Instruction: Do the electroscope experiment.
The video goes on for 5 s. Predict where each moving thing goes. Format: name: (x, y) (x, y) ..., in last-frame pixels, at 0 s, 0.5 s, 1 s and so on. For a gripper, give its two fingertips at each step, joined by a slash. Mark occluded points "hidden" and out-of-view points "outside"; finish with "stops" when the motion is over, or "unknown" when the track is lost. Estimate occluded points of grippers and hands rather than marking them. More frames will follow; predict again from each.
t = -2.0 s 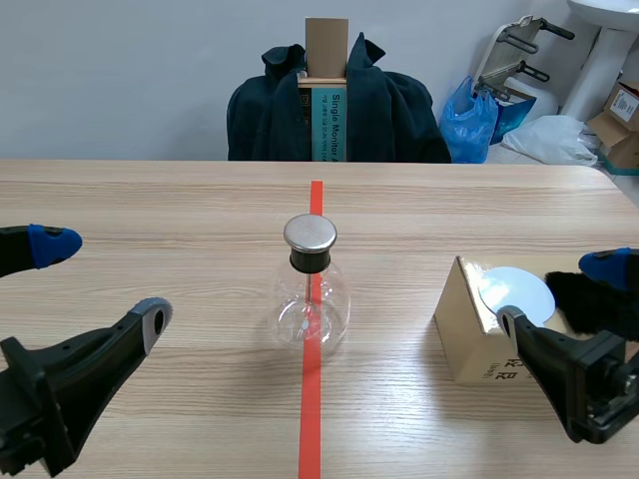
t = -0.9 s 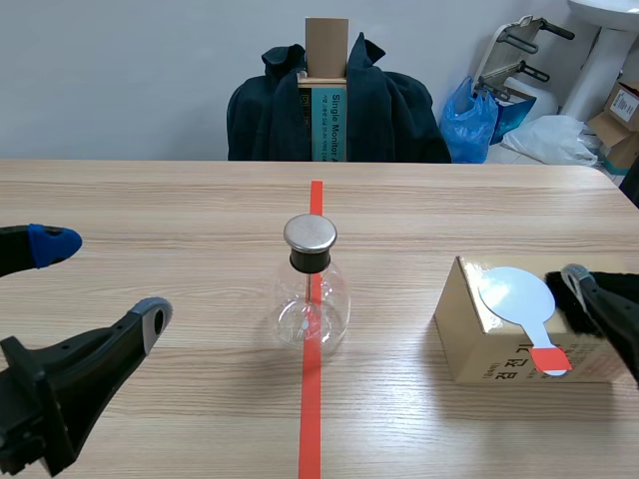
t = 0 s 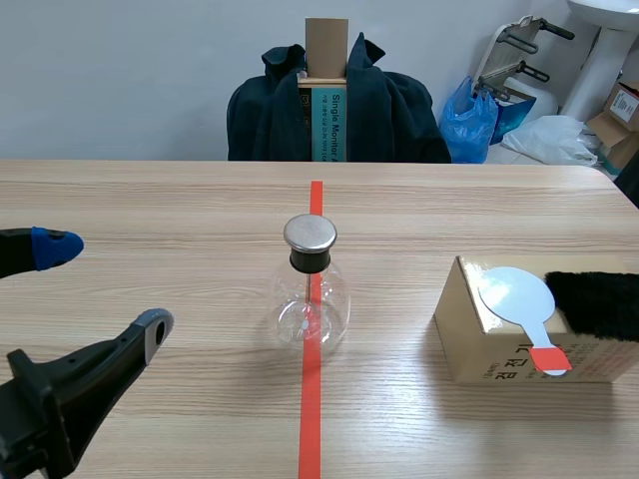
robot's left gripper: (71, 247)/(153, 308) (70, 245)/(153, 306) (70, 245)/(153, 306) (70, 245)/(153, 306) (70, 245)/(153, 306) (73, 247)/(149, 303) (109, 279)/(109, 279) (86, 271)/(86, 271) (73, 295)/(73, 295) (63, 333)/(63, 333) (170, 317)/(170, 317)
robot's right gripper: outside (604, 402)/outside (543, 383)/(583, 316) (524, 378)/(559, 312) (521, 371)/(556, 307) (541, 349)/(550, 332) (547, 341)/(548, 339) (603, 280)/(604, 279) outside outside outside

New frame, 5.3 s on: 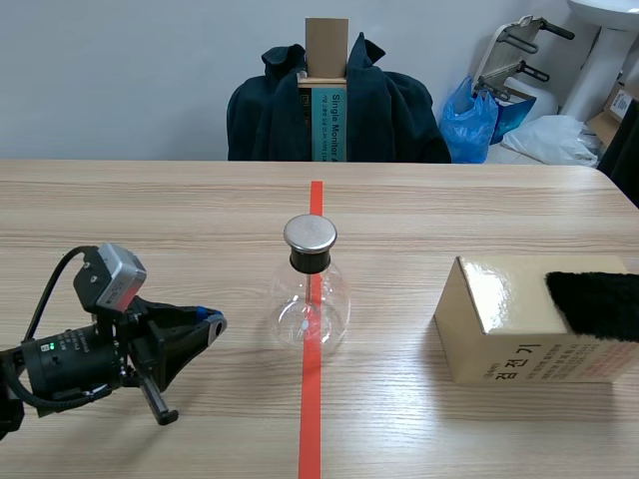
white plastic paddle with red tape: hidden hidden hidden hidden (414, 91) (385, 147) (380, 181) (366, 198) (338, 214) (332, 227) (370, 211)
robot's left gripper: (218, 318)/(218, 318) (235, 317)/(235, 317) (237, 314)/(237, 314) (238, 314)/(238, 314) (247, 313)/(247, 313) stops
robot's right gripper: outside outside outside outside (427, 112)/(428, 110) (406, 175)/(406, 173) (402, 204)/(403, 202) (392, 223)/(393, 222) (362, 248)/(362, 246) (357, 260)/(357, 258) (398, 238)/(399, 237)

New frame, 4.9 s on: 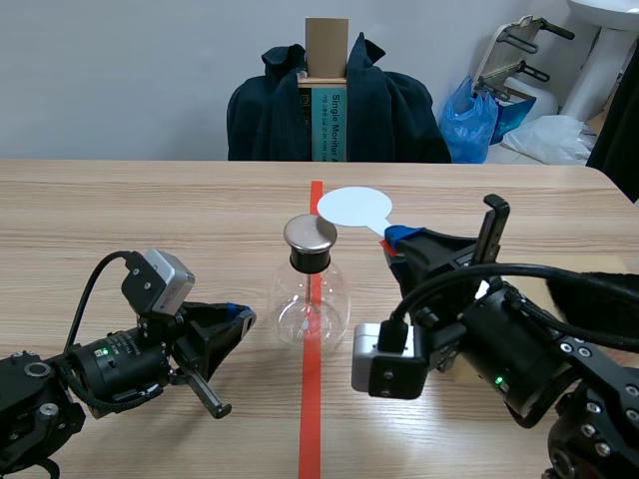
white plastic paddle with red tape: (361, 214) (403, 203) (355, 219) (316, 238) (358, 218) (400, 198) hidden hidden hidden hidden hidden
robot's left gripper: (247, 313)/(247, 313) (247, 313)/(247, 313) (247, 313)/(247, 313) (247, 313)/(247, 313) (247, 313)/(247, 313) (247, 313)/(247, 313) (247, 312)/(247, 312) (239, 312)/(239, 312) (199, 289)/(199, 289) (149, 291)/(181, 369) (113, 297)/(167, 434)
robot's right gripper: (387, 243)/(387, 242) (424, 230)/(424, 228) (384, 245)/(384, 244) (349, 267)/(349, 266) (368, 254)/(368, 252) (422, 223)/(423, 222) (479, 159)/(479, 158) outside outside outside outside

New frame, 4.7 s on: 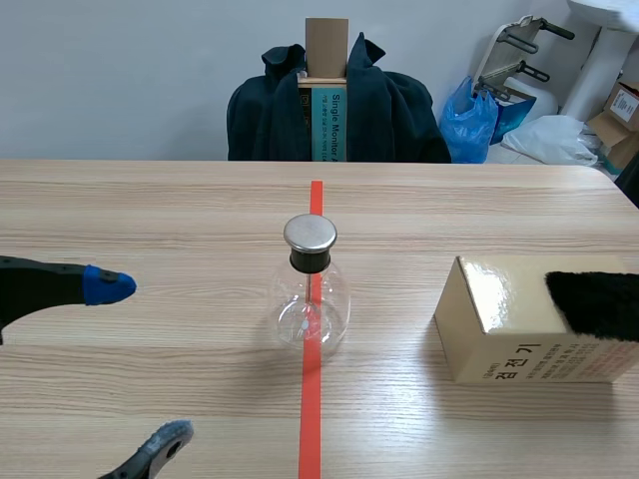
white plastic paddle with red tape: hidden hidden (634, 290) (631, 300) (631, 307) (635, 309) (601, 314) (637, 310) (635, 311) (628, 313) (629, 313)
robot's left gripper: (124, 289)/(176, 411) (108, 306)/(161, 444) (107, 299)/(162, 436) (103, 294)/(160, 428) (98, 290)/(158, 418) stops
robot's right gripper: outside outside outside outside outside (633, 360)/(634, 359) (637, 363)/outside outside (637, 363)/(637, 362) outside outside

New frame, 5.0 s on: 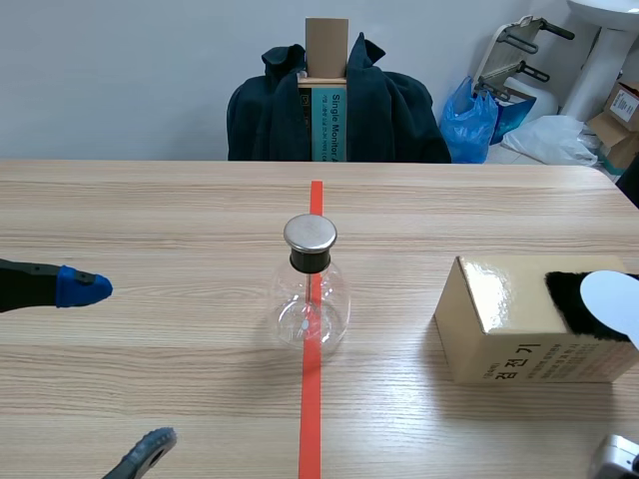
white plastic paddle with red tape: (629, 313) (637, 289) hidden hidden hidden hidden hidden hidden (374, 113) (360, 144) (343, 183)
robot's left gripper: (98, 292)/(158, 418) (98, 292)/(158, 418) (98, 292)/(158, 418) (98, 292)/(157, 414) (126, 313)/(126, 313) (179, 309)/(179, 309) (230, 313)/(230, 313) (238, 314)/(238, 314) stops
robot's right gripper: outside outside outside outside outside outside outside outside (406, 131)/(407, 129) (402, 235)/(403, 233) (378, 247)/(378, 246)

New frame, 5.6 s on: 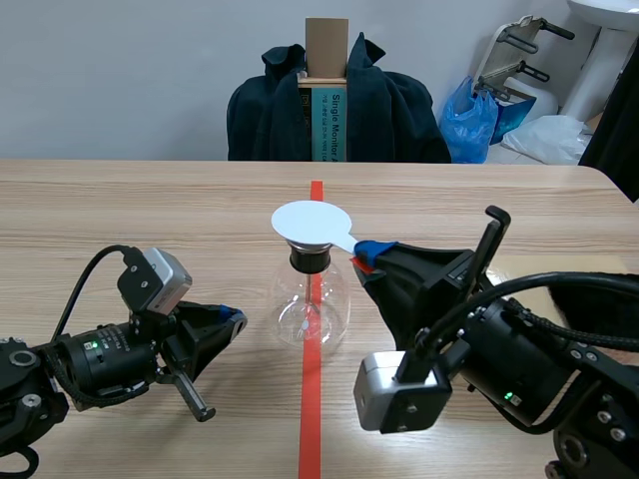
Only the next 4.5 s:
white plastic paddle with red tape: (321, 230) (350, 213) (377, 201) (336, 222) (318, 234) (332, 226) (387, 204) (400, 198) (356, 214) (338, 222)
robot's right gripper: (359, 260)/(359, 258) (384, 245)/(384, 243) (403, 228)/(403, 227) (369, 249)/(369, 247) (354, 261)/(354, 260) (366, 252)/(366, 250) (415, 227)/(415, 226) (423, 224)/(424, 223) (385, 240)/(385, 239) (368, 251)/(368, 249)

